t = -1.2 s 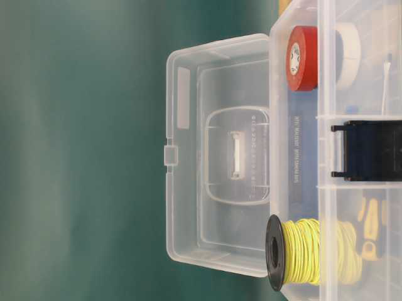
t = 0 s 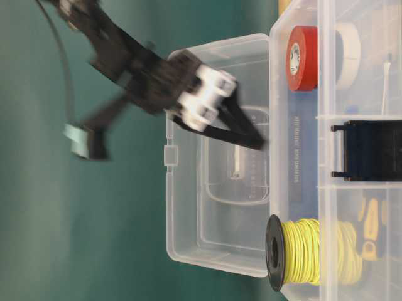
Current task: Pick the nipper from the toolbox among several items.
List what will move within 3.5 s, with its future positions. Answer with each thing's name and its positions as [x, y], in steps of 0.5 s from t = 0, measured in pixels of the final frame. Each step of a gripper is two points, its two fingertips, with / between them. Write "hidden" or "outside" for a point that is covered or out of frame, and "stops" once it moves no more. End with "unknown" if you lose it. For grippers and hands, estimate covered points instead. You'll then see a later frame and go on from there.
blue-handled nipper: [353, 154] [337, 156] [321, 158] [314, 156] [344, 138] [374, 119] hidden hidden
black robot gripper: [263, 149]/[265, 144] [277, 152]/[280, 146] [292, 154]/[295, 149] [310, 153]/[314, 147] [343, 136]/[348, 128] [375, 120]/[382, 109] outside [369, 97]/[401, 74]

